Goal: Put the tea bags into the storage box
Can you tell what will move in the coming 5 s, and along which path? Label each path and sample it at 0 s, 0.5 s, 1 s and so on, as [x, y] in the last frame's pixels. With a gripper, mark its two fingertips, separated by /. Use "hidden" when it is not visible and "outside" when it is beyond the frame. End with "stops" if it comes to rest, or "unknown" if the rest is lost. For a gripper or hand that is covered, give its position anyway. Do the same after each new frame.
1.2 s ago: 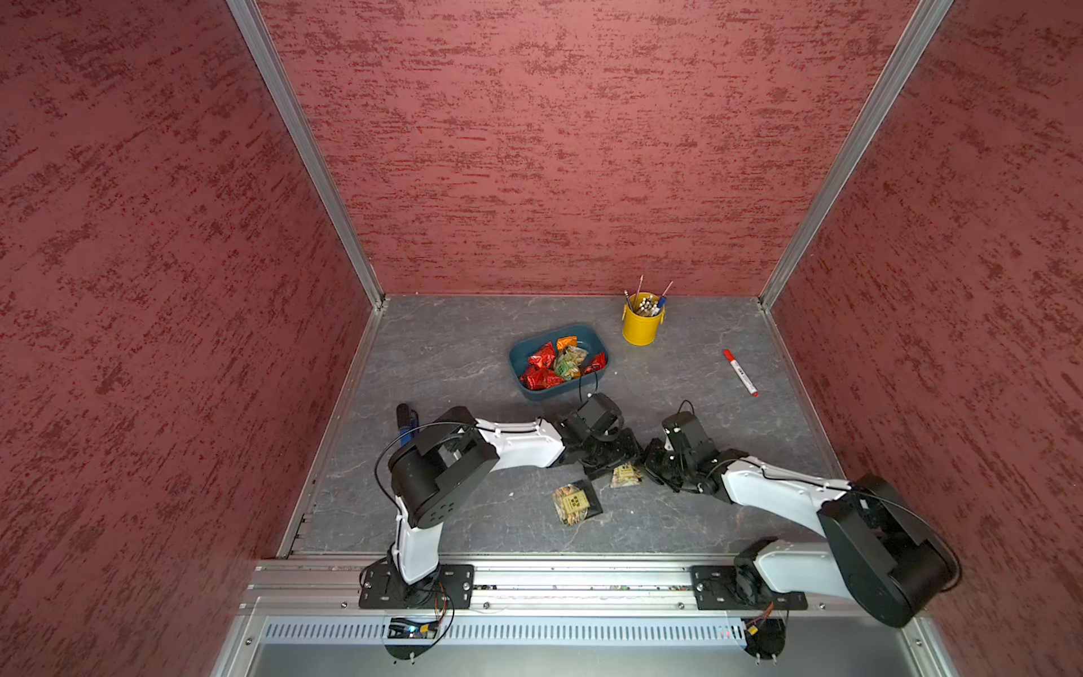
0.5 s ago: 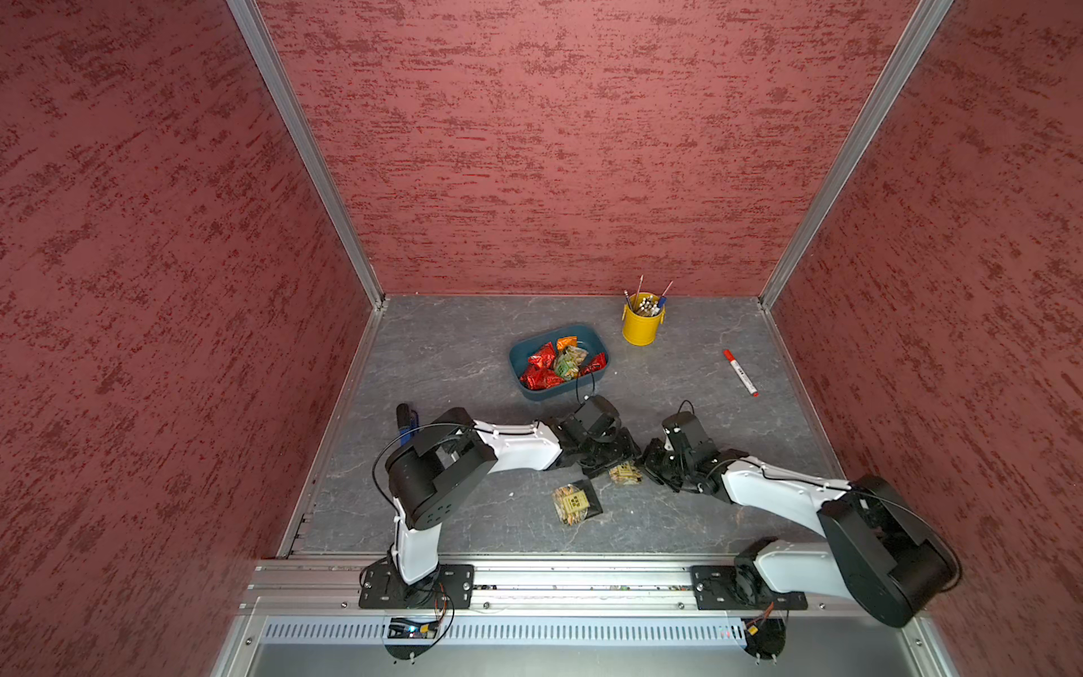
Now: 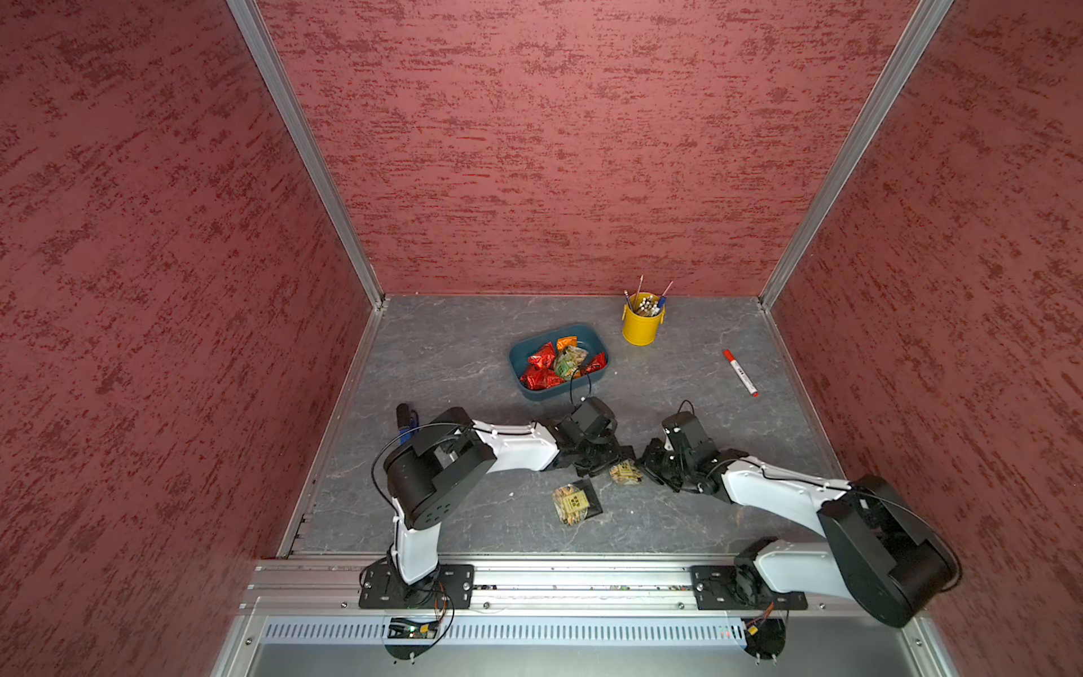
small tan patterned tea bag: [626, 472] [628, 471] [620, 442] [562, 363] [552, 367] stops
black and yellow tea bag: [577, 501] [577, 501] [577, 501] [577, 501] [577, 501] [577, 501] [577, 501] [577, 501] [577, 486] [573, 476] [572, 472]
robot's left gripper: [613, 465]/[626, 458] [617, 463]/[621, 461] [612, 437]/[613, 436] [554, 350]/[555, 349] [540, 355]/[553, 344] [516, 358]/[540, 340] [515, 438]/[543, 422] [516, 455]/[545, 439] [530, 472]/[558, 456] [548, 474]/[570, 457] [554, 471]/[575, 454]
robot's right gripper: [637, 464]/[637, 465] [638, 465]/[638, 466] [638, 435]/[655, 447] [637, 433]/[656, 446] [637, 436]/[657, 449] [628, 448]/[649, 460] [591, 483]/[604, 489] [586, 488]/[587, 489] [591, 471]/[591, 472] [587, 462]/[587, 462] [584, 460]/[584, 460]

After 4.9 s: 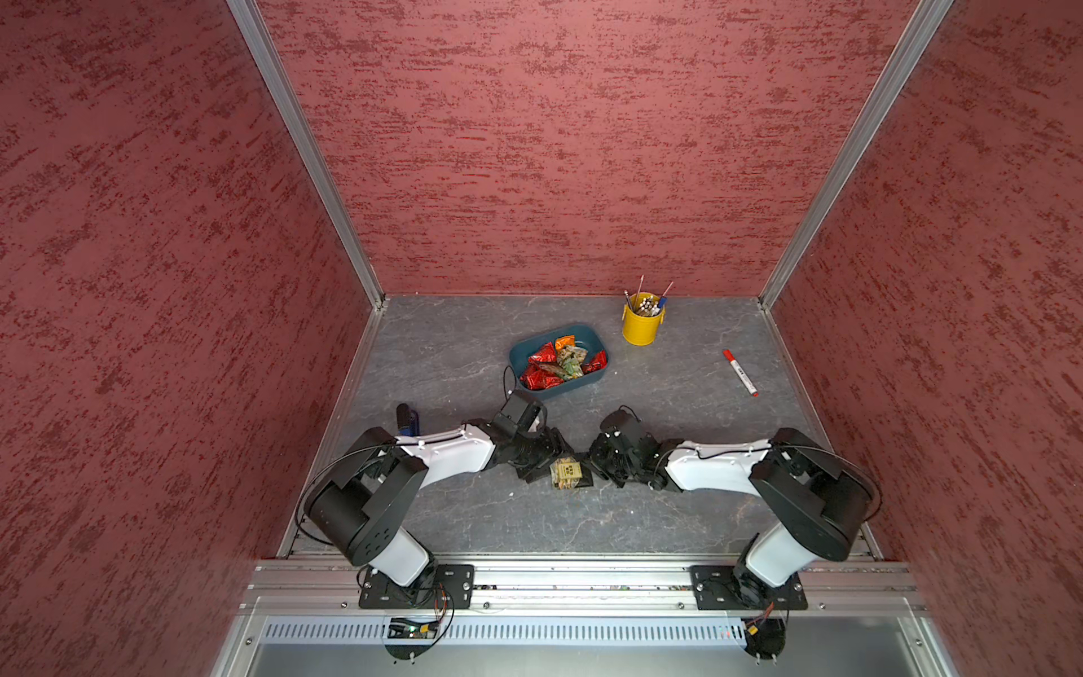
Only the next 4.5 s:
black and yellow tea bag: [572, 472] [572, 471] [575, 469] [578, 410] [565, 364] [552, 361] stops
robot's left gripper: [552, 471]/[574, 454] [559, 468]/[574, 455] [566, 460]/[567, 460] [569, 414]/[571, 413] [553, 348]/[554, 347] [539, 353]/[553, 333] [499, 335]/[527, 311] [426, 383]/[468, 375] [423, 404]/[464, 401] [415, 375]/[456, 370]
robot's right gripper: [584, 460]/[585, 460] [583, 459]/[583, 459] [590, 461]/[590, 461] [630, 424]/[630, 425] [648, 439]/[649, 439] [656, 439]/[656, 439] [648, 421]/[678, 438] [662, 408]/[704, 421] [700, 397]/[746, 405] [693, 389]/[736, 394]

